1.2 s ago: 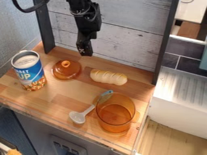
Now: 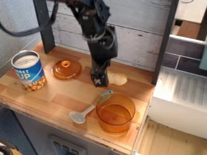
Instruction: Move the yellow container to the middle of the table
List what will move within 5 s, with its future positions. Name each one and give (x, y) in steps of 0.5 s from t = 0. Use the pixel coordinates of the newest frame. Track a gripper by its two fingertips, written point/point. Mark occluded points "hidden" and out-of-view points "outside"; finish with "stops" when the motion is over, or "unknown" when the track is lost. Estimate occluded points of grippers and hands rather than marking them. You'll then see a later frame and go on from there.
transparent orange pot: (115, 112) (115, 112) (115, 112) (115, 112) (117, 110) (111, 105) (94, 94) (70, 80) (59, 84) (59, 86) (59, 87)
black robot gripper: (101, 85)/(106, 68) (101, 110)/(108, 93) (102, 129)/(110, 109) (105, 137)/(112, 117) (109, 132)/(114, 121) (105, 125)/(107, 119) (89, 113)/(91, 107) (69, 100)/(71, 94) (60, 101)/(62, 95) (60, 104)/(62, 98) (57, 105)/(62, 92)

